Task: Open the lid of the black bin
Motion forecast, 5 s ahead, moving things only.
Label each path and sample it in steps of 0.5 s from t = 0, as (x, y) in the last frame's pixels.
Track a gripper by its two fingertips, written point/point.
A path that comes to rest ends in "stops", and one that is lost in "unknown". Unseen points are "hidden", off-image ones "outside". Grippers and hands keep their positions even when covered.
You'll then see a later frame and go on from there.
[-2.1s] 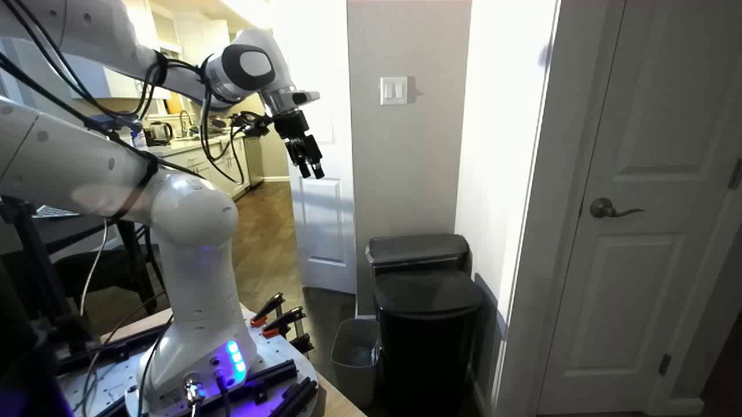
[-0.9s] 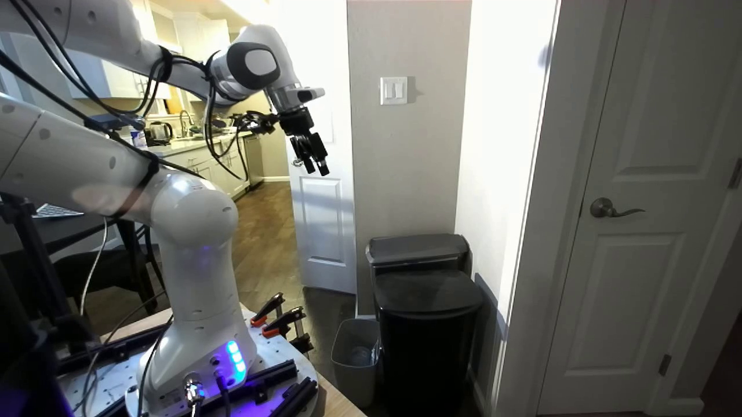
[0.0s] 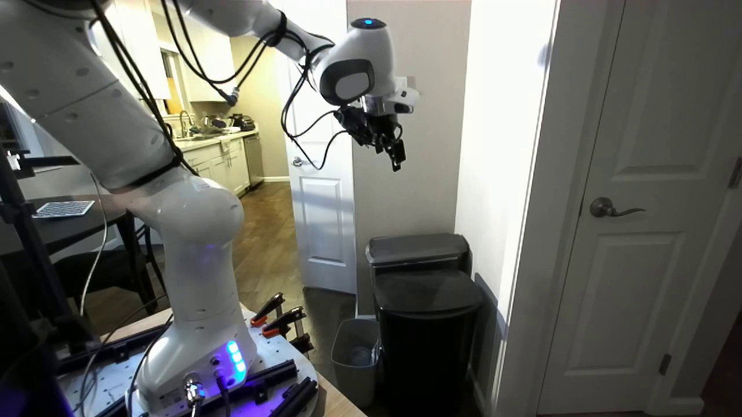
gripper: (396, 170)/(380, 154) (407, 189)/(395, 169) (407, 202)/(400, 176) (406, 202)/(399, 177) (409, 202)/(403, 176) (439, 197)/(438, 168) (460, 206)/(467, 177) (463, 214)/(472, 187) (464, 217)/(474, 191) (463, 225)/(475, 199) (461, 240)/(472, 214)

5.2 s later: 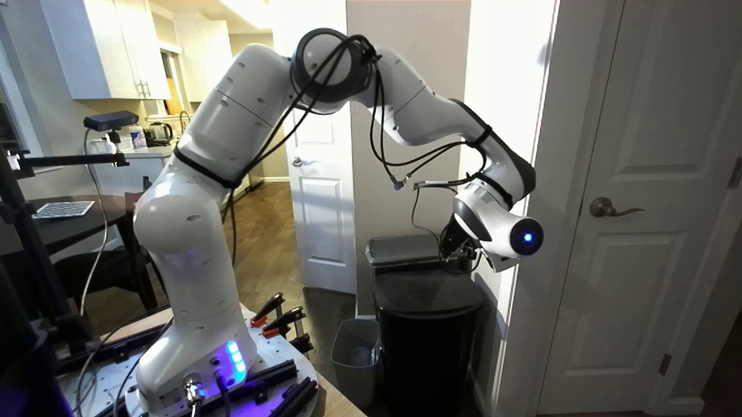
gripper: (461, 247)/(472, 220) (464, 255)/(474, 228) (464, 256)/(474, 229) (461, 267)/(472, 242) (459, 286)/(470, 262) (460, 301)/(472, 278) (464, 315)/(477, 292) (458, 324)/(470, 302) (442, 328)/(454, 305) (433, 323)/(445, 301) (433, 315)/(446, 294)

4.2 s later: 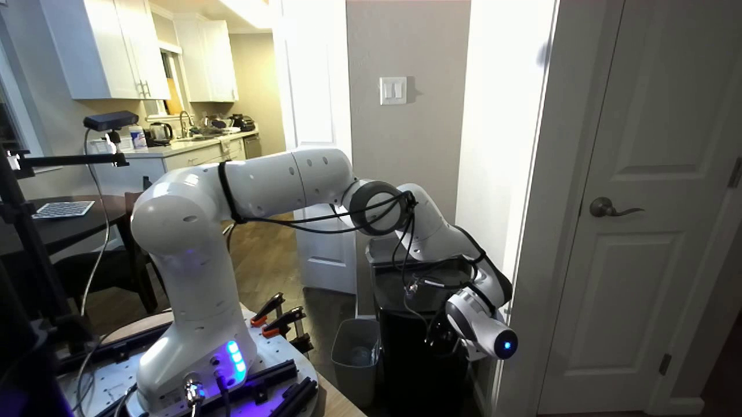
black bin lid: (427, 292) (427, 289) (427, 287) (427, 283) (427, 277) (427, 273) (425, 268) (425, 263) (425, 260) (424, 257) (422, 253)
gripper: (438, 326)/(450, 304) (432, 321)/(445, 300) (434, 310)/(447, 288) (432, 301)/(444, 279) (425, 288)/(435, 266) (419, 276)/(427, 253) (421, 264)/(426, 240) (427, 255)/(431, 231) (426, 249)/(427, 226) (422, 243)/(421, 221) (421, 234)/(419, 212)

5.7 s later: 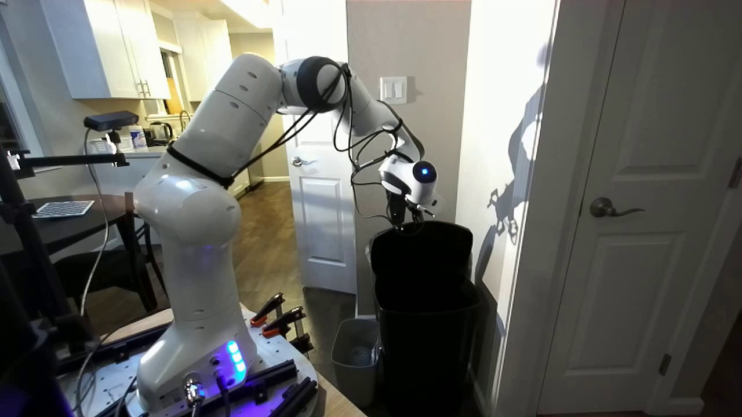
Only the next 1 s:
gripper: (415, 226)/(411, 206) (409, 221)/(402, 202) (395, 212)/(387, 195)

